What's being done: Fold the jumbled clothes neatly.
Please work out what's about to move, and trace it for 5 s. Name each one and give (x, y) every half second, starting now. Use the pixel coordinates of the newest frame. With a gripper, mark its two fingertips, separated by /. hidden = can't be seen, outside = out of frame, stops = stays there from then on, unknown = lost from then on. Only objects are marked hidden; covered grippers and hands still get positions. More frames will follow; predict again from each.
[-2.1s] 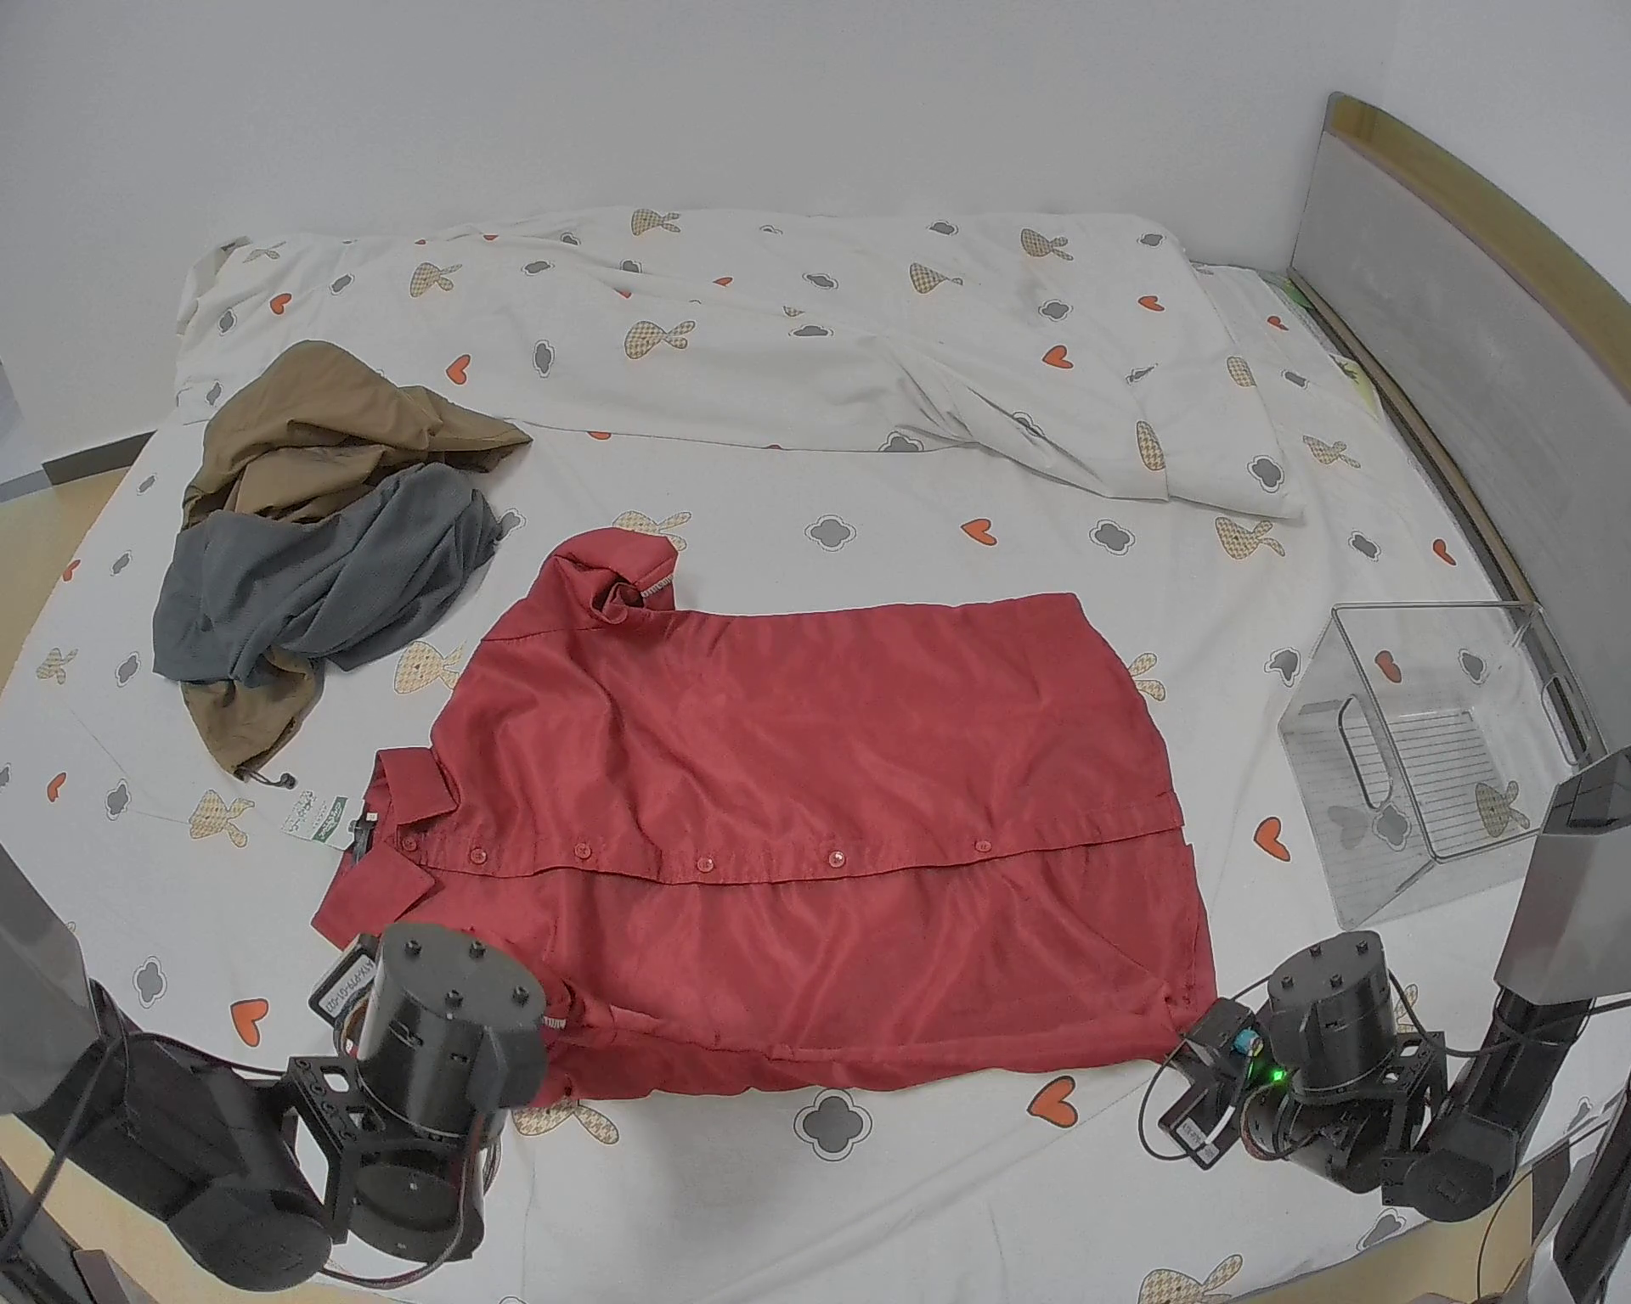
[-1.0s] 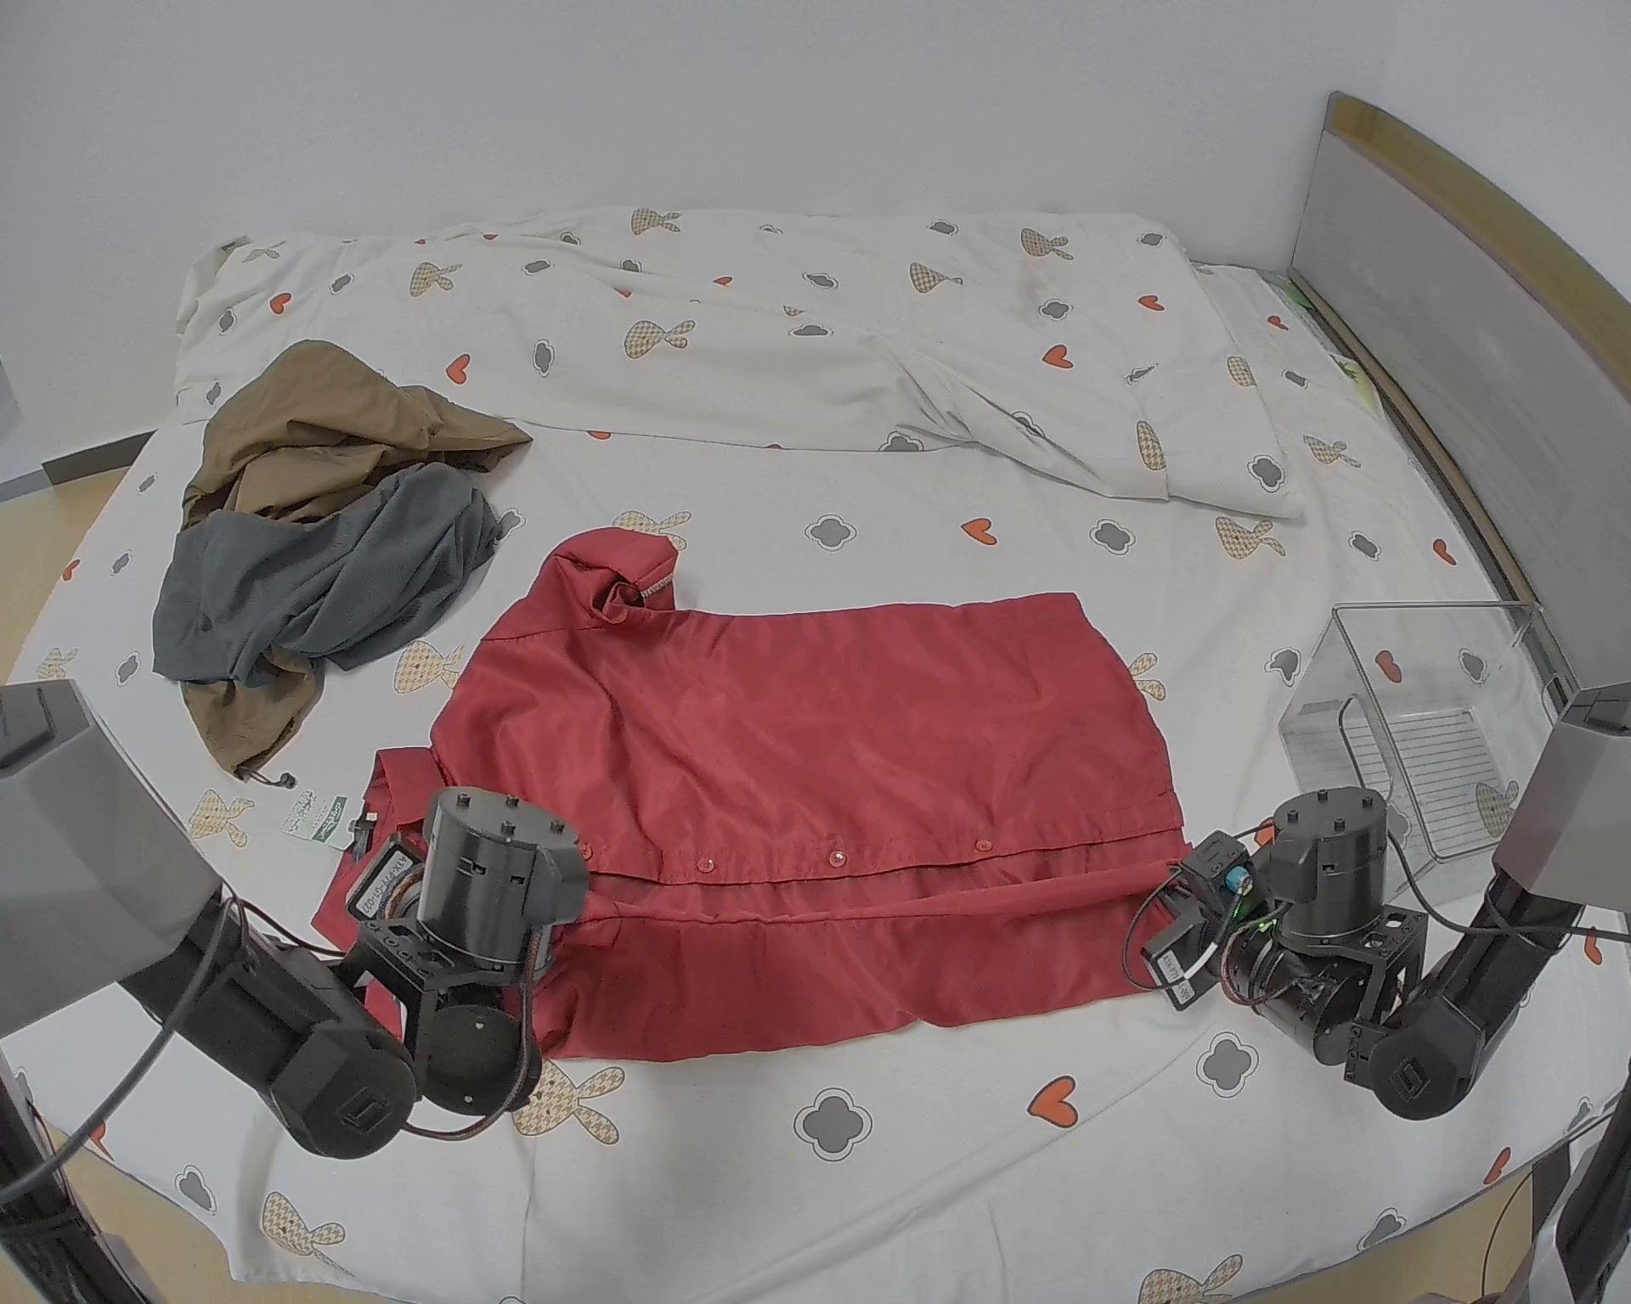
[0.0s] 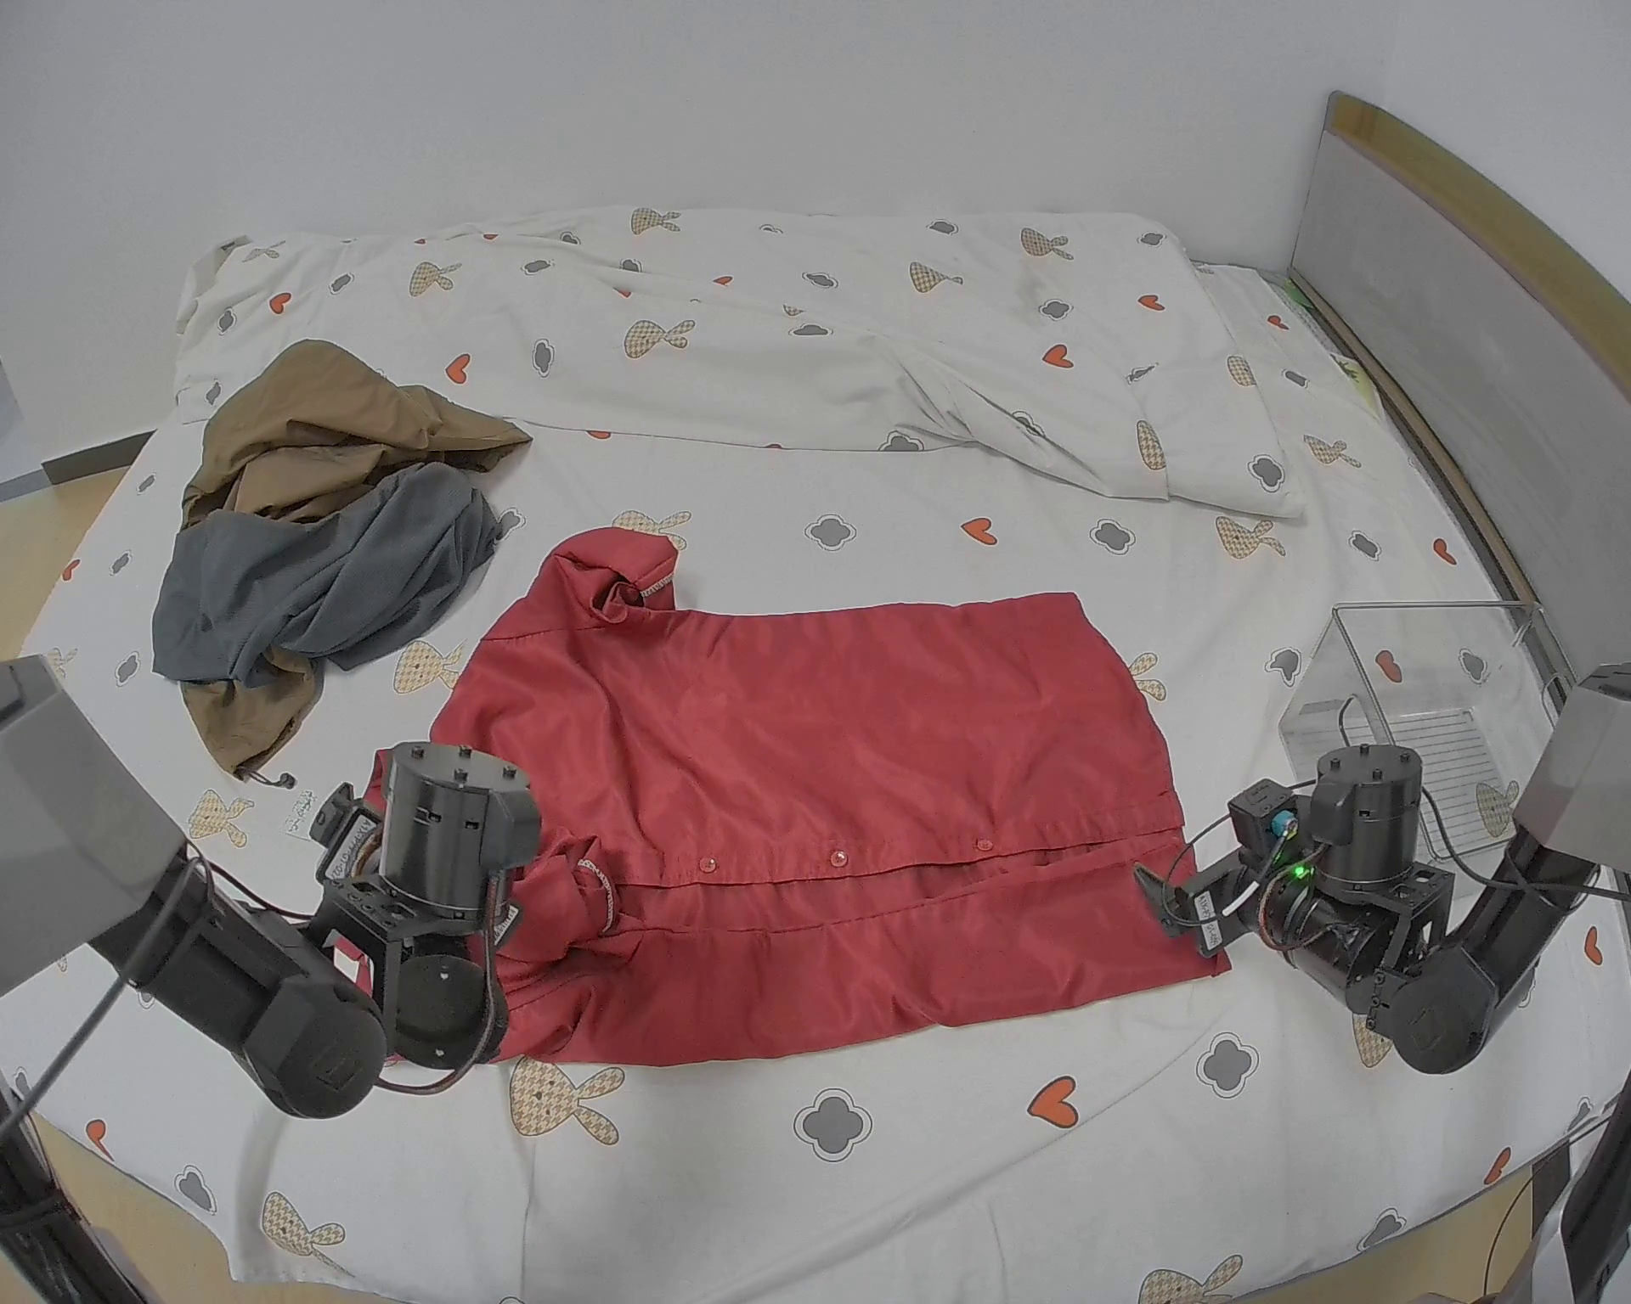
robot's left gripper: (361, 790)/(483, 867) (282, 758)/(407, 859) (247, 779)/(366, 912) (309, 846)/(388, 894) (389, 813)/(404, 749) (380, 887)/(421, 839) (389, 908)/(431, 861) (394, 926)/(437, 880) (396, 928)/(438, 882) (425, 895)/(477, 865) (444, 830)/(517, 822)
robot's right gripper: (1140, 855)/(1251, 789) (1148, 864)/(1258, 821) (1203, 776)/(1296, 757) (1219, 745)/(1304, 746) (1213, 736)/(1294, 757) (1173, 830)/(1236, 859) (1125, 811)/(1187, 833) (1124, 822)/(1186, 842) (1123, 831)/(1186, 850) (1136, 802)/(1200, 819) (1156, 761)/(1218, 777)

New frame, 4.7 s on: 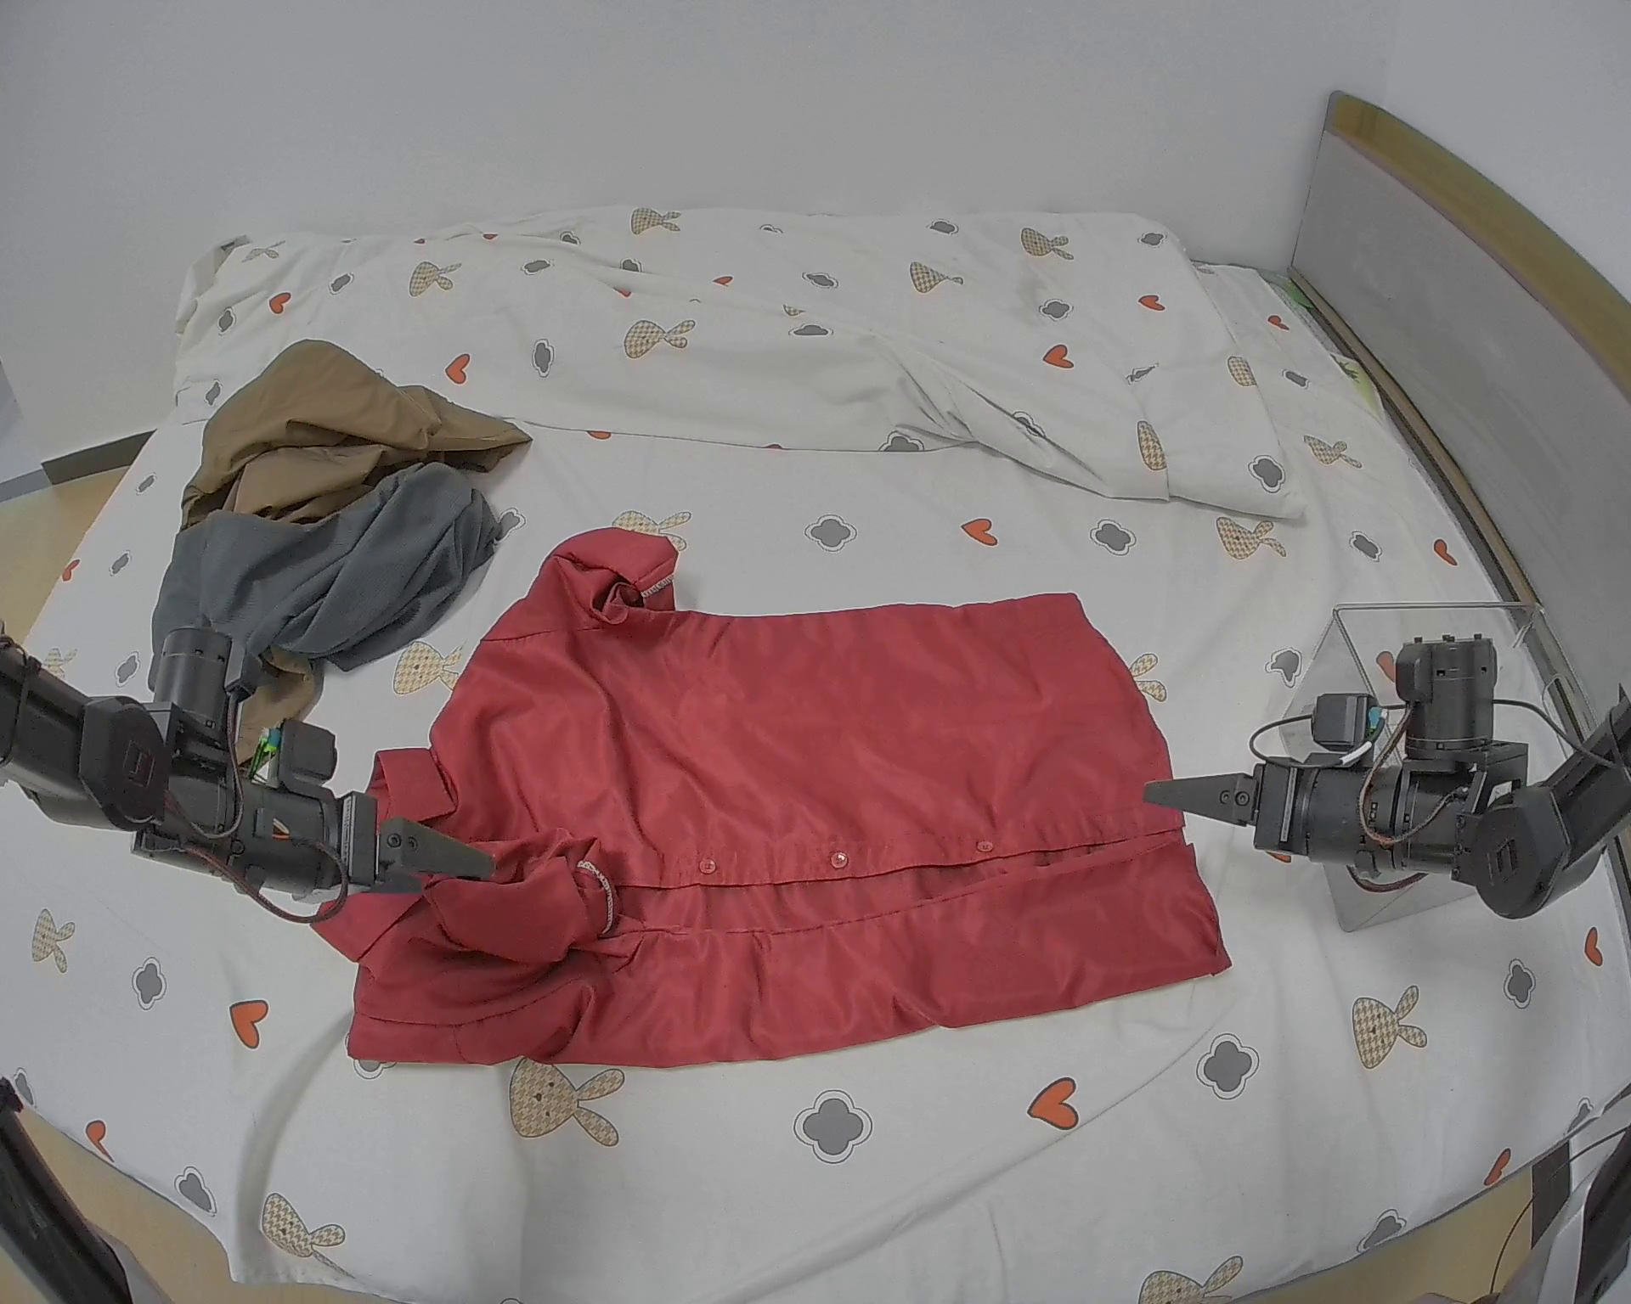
robot's left gripper: (429, 874)/(496, 856) (453, 821)/(526, 817) (458, 851)/(530, 847) (473, 875)/(521, 871) (487, 846)/(490, 846) (478, 789)/(482, 789) (477, 828)/(481, 829) (462, 817)/(486, 818) (464, 758)/(548, 768) (533, 749)/(615, 759) (553, 861)/(640, 880)

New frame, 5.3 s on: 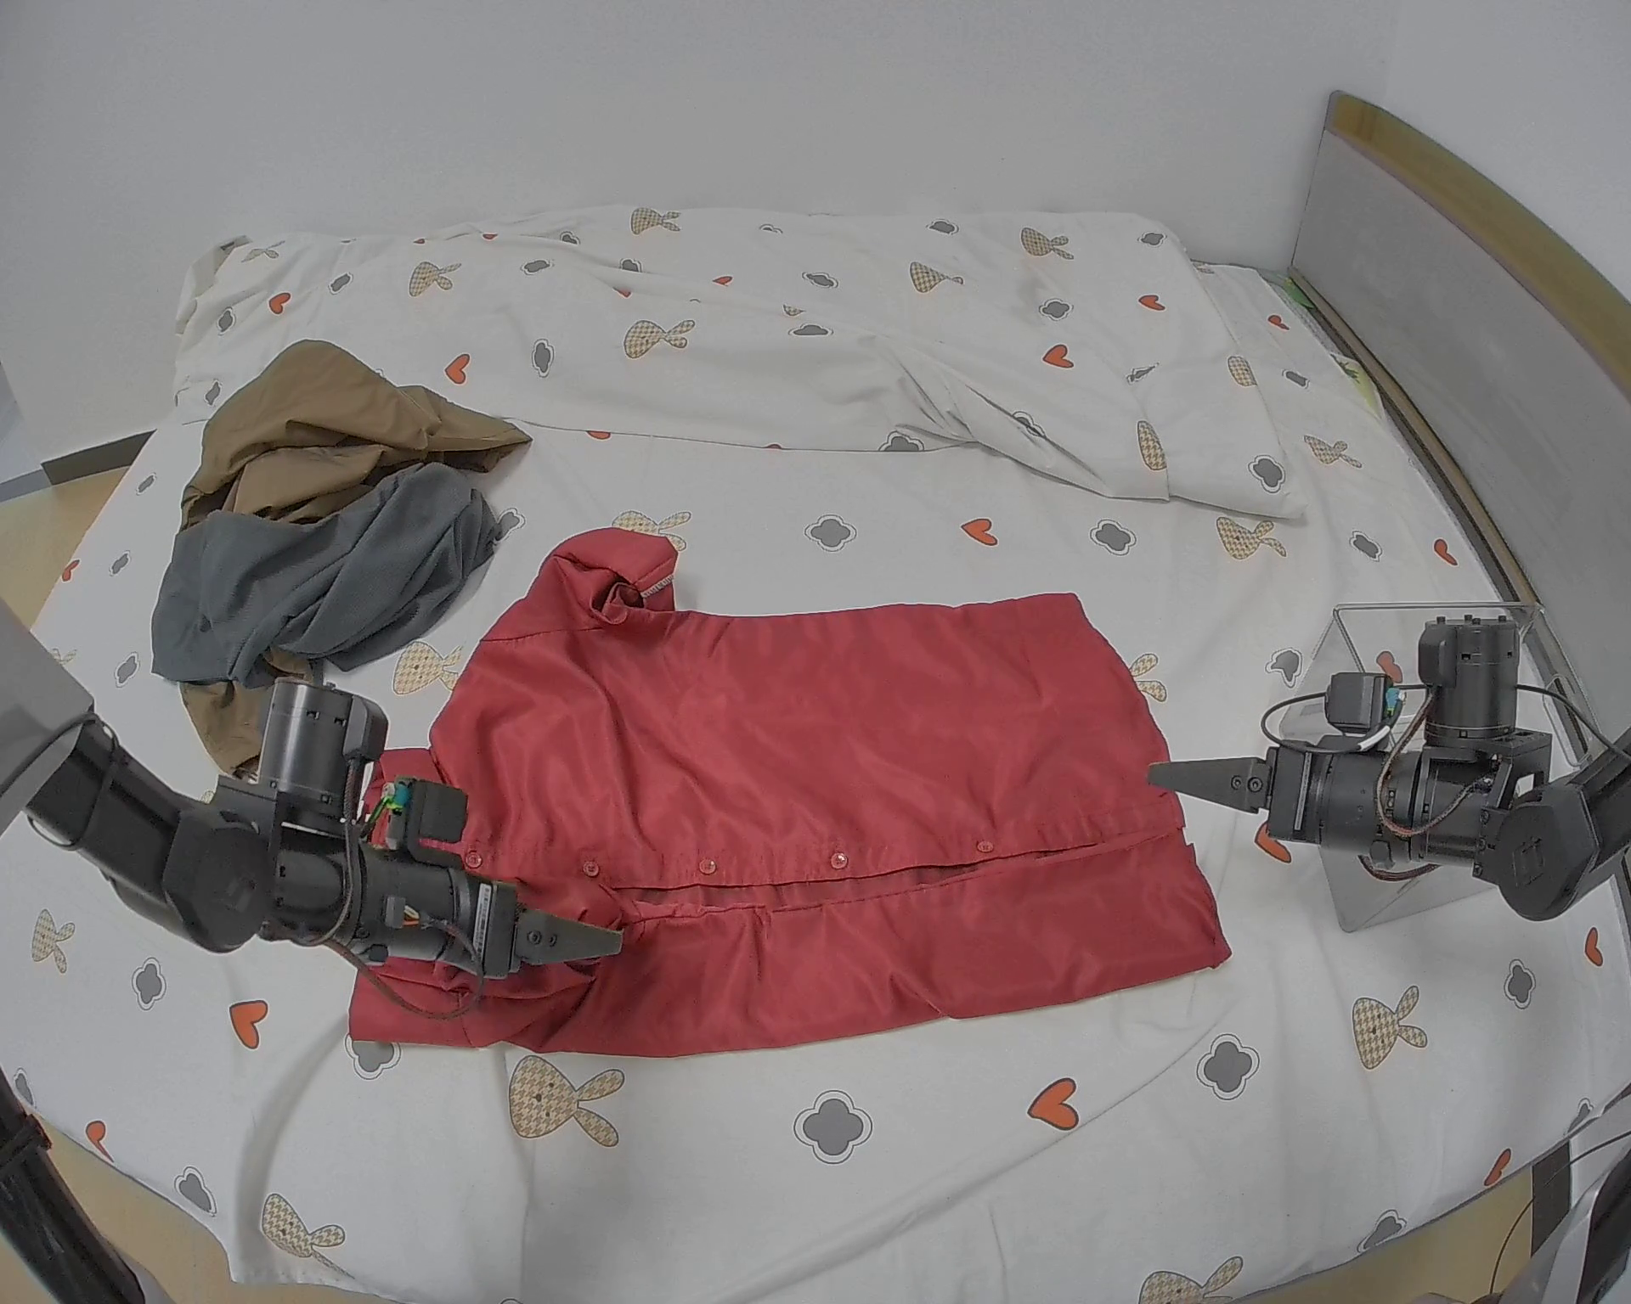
robot's left gripper: (533, 902)/(622, 930) (542, 958)/(630, 997) (553, 971)/(641, 1006) (547, 882)/(640, 913) (595, 933)/(685, 960) (582, 947)/(671, 969) (421, 850)/(506, 857) (381, 917)/(457, 920) (390, 918)/(461, 920) (412, 925)/(475, 926) (415, 903)/(466, 896)
robot's right gripper: (1153, 764)/(1215, 778) (1143, 771)/(1206, 784) (1143, 769)/(1206, 781) (1146, 765)/(1209, 776) (1143, 768)/(1206, 780) (1135, 783)/(1198, 793) (1135, 784)/(1199, 795) (1127, 800)/(1192, 812) stops

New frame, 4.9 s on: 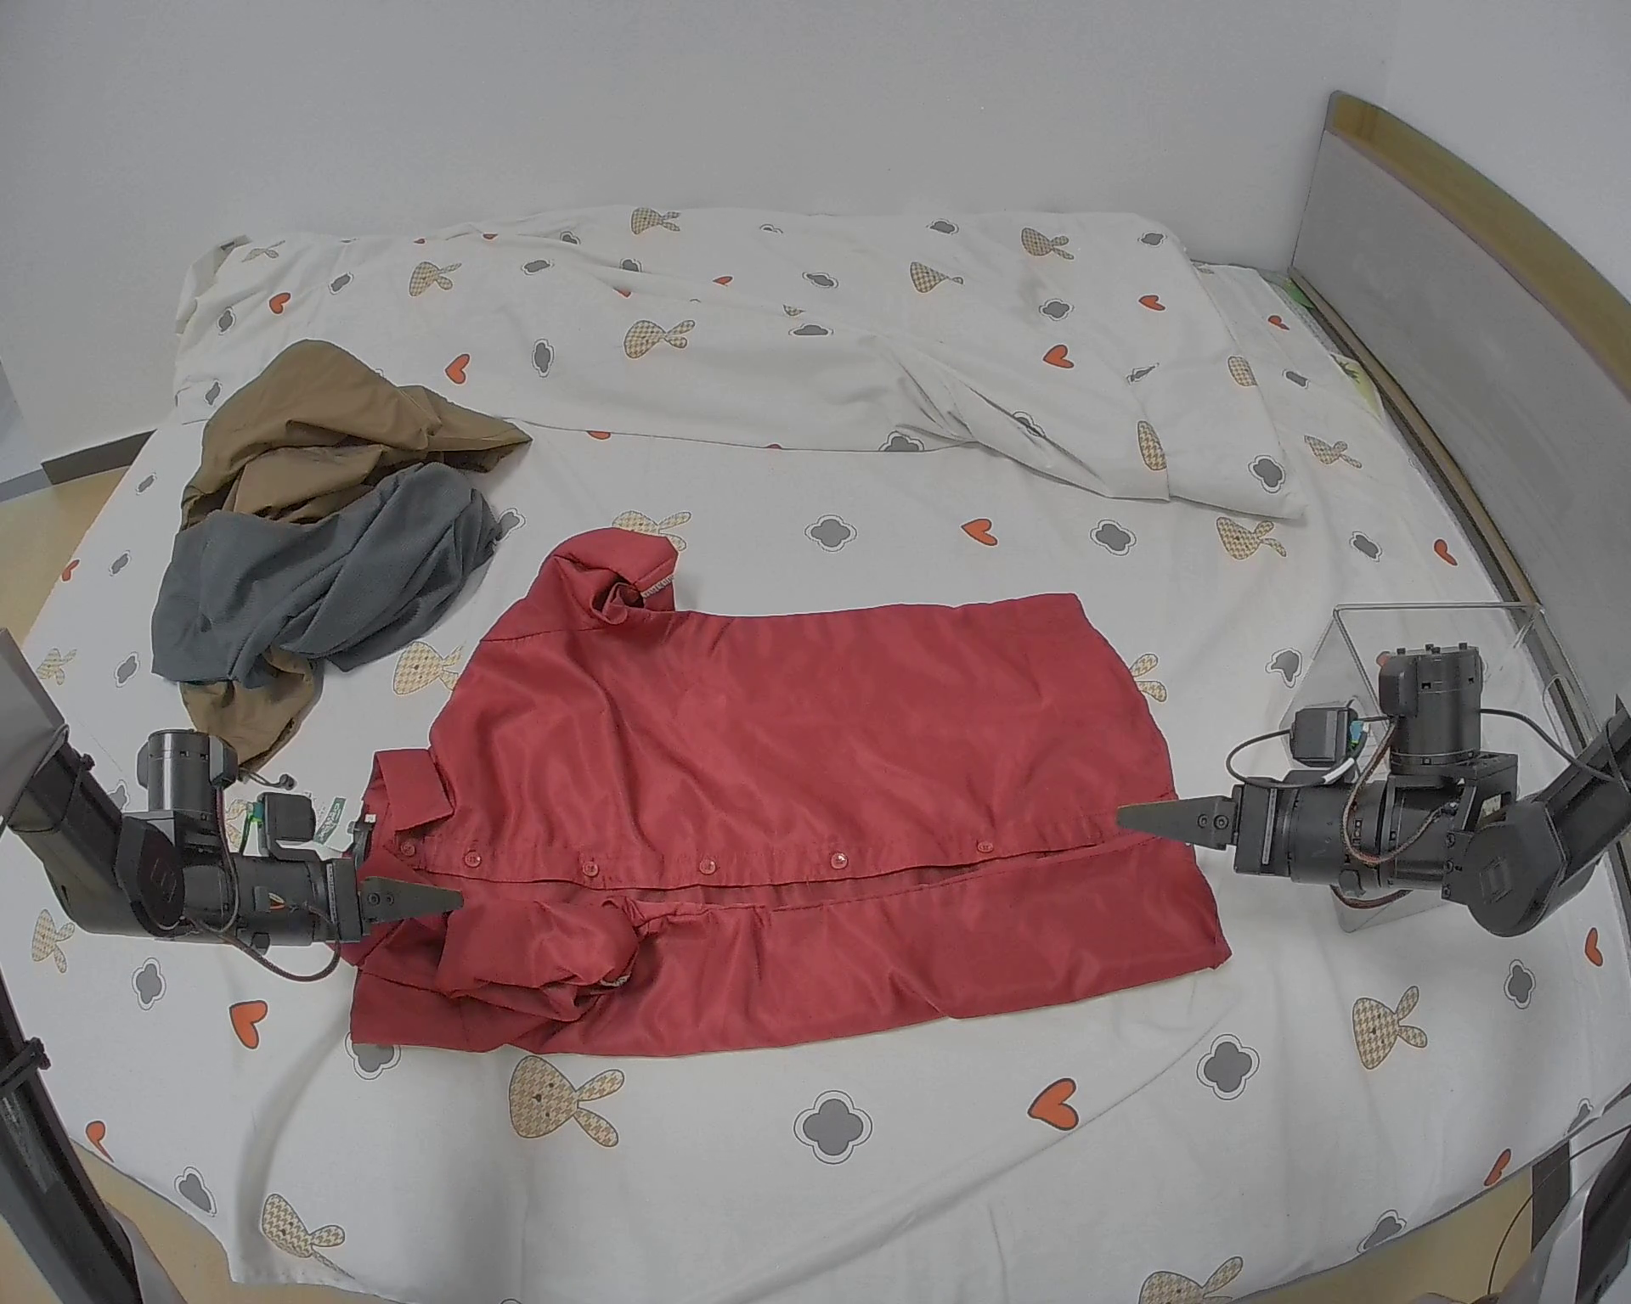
robot's left gripper: (409, 897)/(463, 891) (434, 930)/(484, 928) (455, 934)/(474, 933) (453, 924)/(457, 924) (450, 918)/(453, 918) (449, 915)/(453, 914) (431, 883)/(434, 882) (429, 882)/(433, 882) (422, 887)/(440, 884) (357, 837)/(405, 823) (313, 779)/(363, 725)
robot's right gripper: (1121, 805)/(1186, 817) (1120, 807)/(1186, 818) (1121, 811)/(1185, 823) (1144, 803)/(1208, 822) (1124, 830)/(1188, 849) (1152, 857)/(1155, 858) (1169, 832)/(1173, 834) (1186, 817)/(1189, 818) (1178, 819)/(1189, 823) (1167, 780)/(1228, 802) (1202, 692)/(1263, 713)

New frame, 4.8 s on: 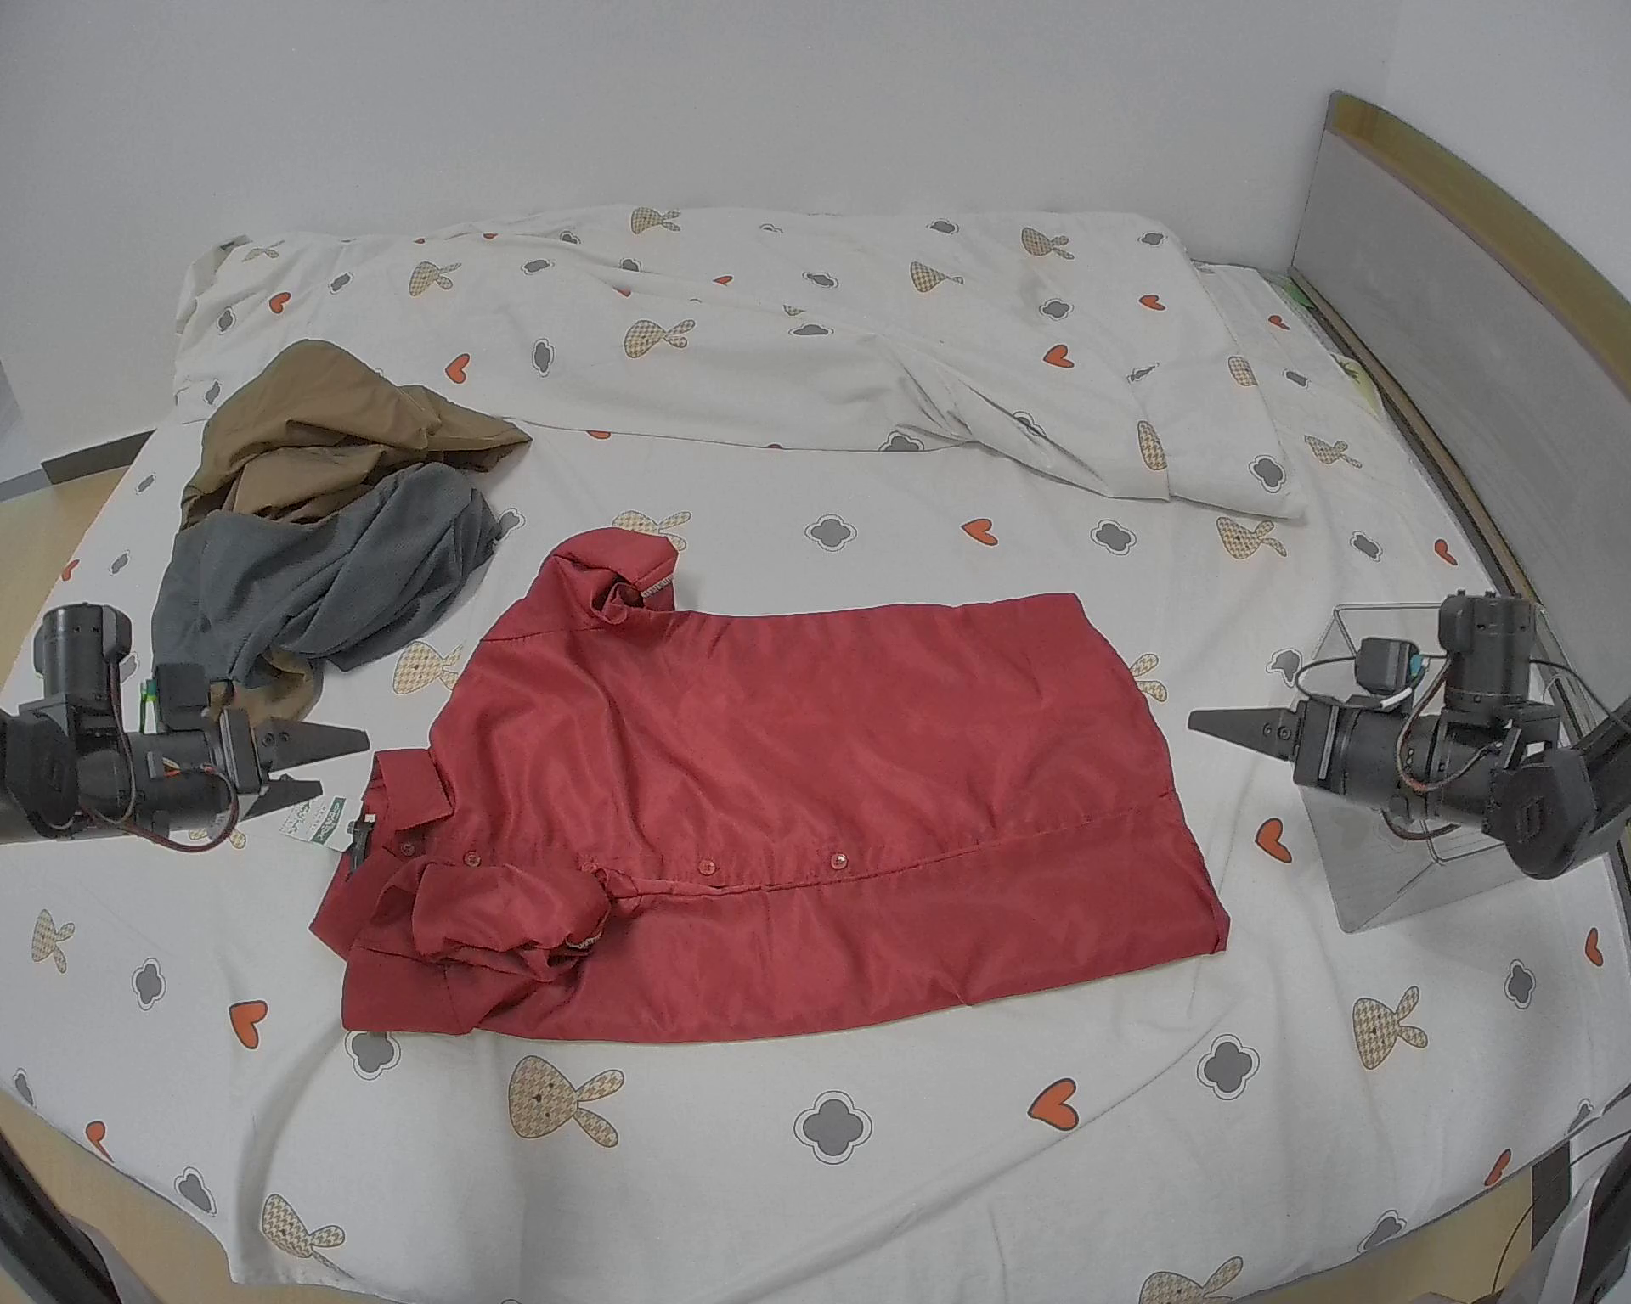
robot's left gripper: (325, 780)/(368, 736) (279, 793)/(375, 778) (310, 872)/(430, 902) (340, 941)/(460, 980) (339, 941)/(460, 981) (341, 944)/(461, 983) (343, 948)/(462, 988) (347, 948)/(466, 987) (352, 958)/(470, 998) (369, 989)/(451, 999) (337, 1023)/(399, 1012)
robot's right gripper: (1194, 710)/(1254, 732) (1183, 754)/(1274, 758) (1151, 911)/(1270, 862) (1117, 977)/(1233, 924) (1126, 966)/(1231, 939) (1165, 913)/(1248, 921) (1134, 898)/(1202, 924) (1135, 905)/(1191, 930) (1173, 910)/(1177, 912) (1179, 895)/(1183, 897) (1178, 890)/(1182, 892)

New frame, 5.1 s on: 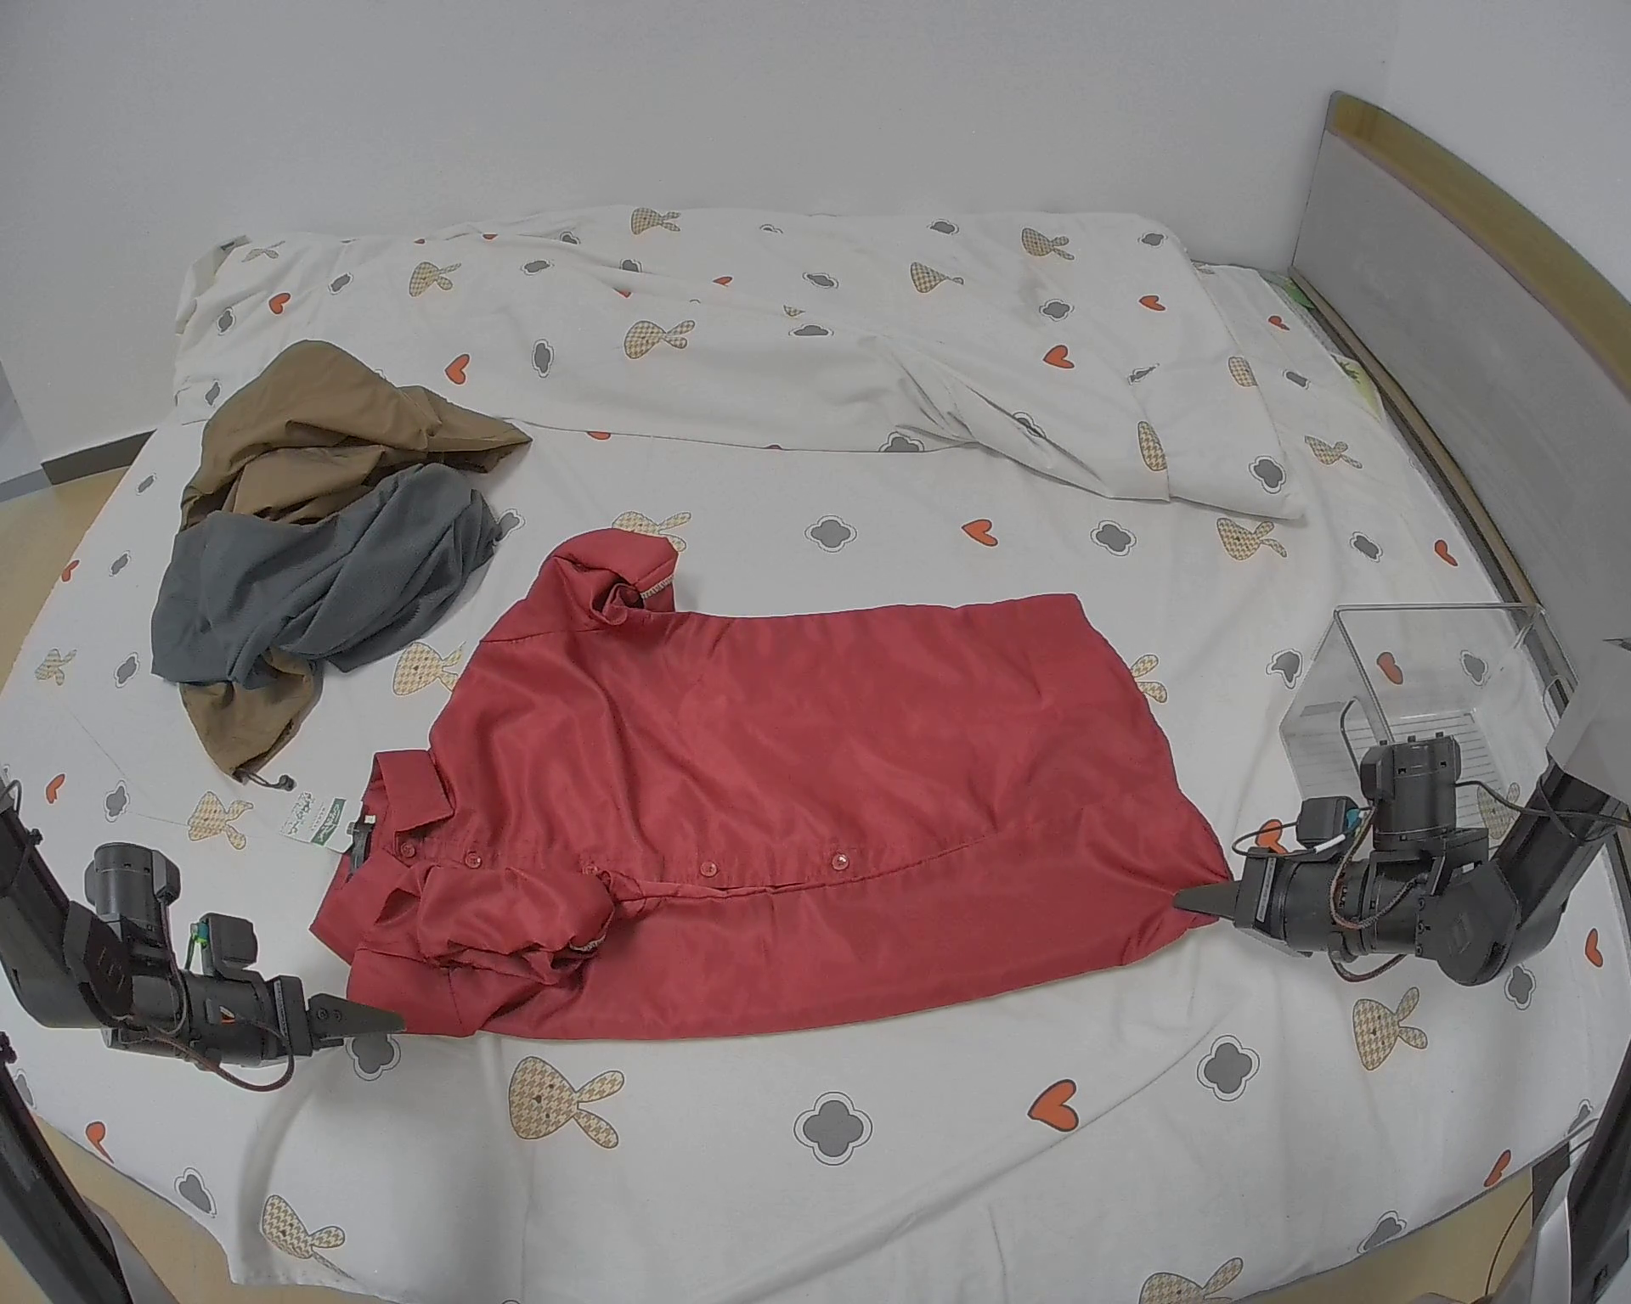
red button-up shirt: (782, 812) (782, 812) (782, 812) (781, 816) (781, 836) (787, 879) (792, 913) (793, 924) stops
robot's left gripper: (345, 1027)/(403, 1012) (355, 1004)/(412, 982) (406, 973)/(423, 966) (406, 979)/(409, 978) (380, 1028)/(382, 1027) (361, 1064)/(363, 1063) (357, 1100)/(360, 1099) (324, 1099)/(389, 1089) (287, 1020)/(358, 1008) (369, 986)/(439, 977) (384, 996)/(455, 992)
robot's right gripper: (1178, 889)/(1182, 891) (1178, 889)/(1182, 891) (1179, 890)/(1183, 892) (1180, 892)/(1184, 894) (1189, 913)/(1193, 915) (1220, 995)/(1225, 996) (1242, 1059)/(1246, 1059) (1221, 1057)/(1265, 1058) (1278, 954)/(1344, 955) (1166, 945)/(1237, 932) (1149, 965)/(1220, 951)

